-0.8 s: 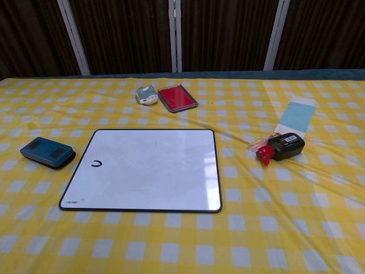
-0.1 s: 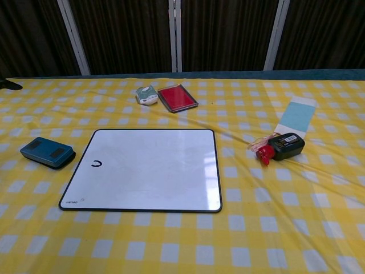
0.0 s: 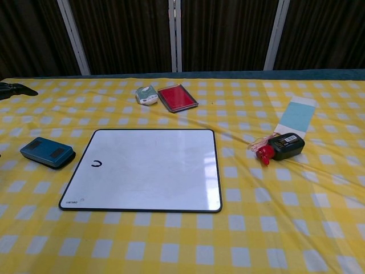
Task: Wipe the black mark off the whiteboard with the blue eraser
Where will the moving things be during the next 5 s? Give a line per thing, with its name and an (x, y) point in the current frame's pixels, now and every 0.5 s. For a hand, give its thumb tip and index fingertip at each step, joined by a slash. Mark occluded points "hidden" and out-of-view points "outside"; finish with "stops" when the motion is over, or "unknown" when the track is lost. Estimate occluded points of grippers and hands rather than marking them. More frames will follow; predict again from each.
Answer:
blue eraser: (48, 153) (48, 153) (50, 152) (63, 146) (107, 158) (110, 167) (109, 163) (117, 168) (118, 164) (113, 163) (124, 170)
left robot hand: (1, 156)/(38, 94) (37, 164)/(72, 132) (48, 164)/(75, 141) (61, 156)/(82, 137) (105, 168)/(126, 148) (112, 178)/(133, 158) (114, 175)/(133, 154) (121, 179)/(140, 159) (123, 175)/(141, 155) (120, 173)/(136, 154) (129, 181)/(147, 160)

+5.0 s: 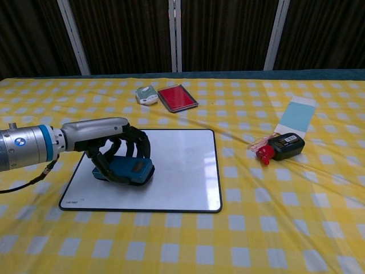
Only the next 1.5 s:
blue eraser: (124, 170) (85, 135) (55, 144) (55, 145)
left robot hand: (129, 181)/(147, 160) (93, 144)/(107, 125) (51, 148)/(79, 106) (19, 127)/(43, 61)

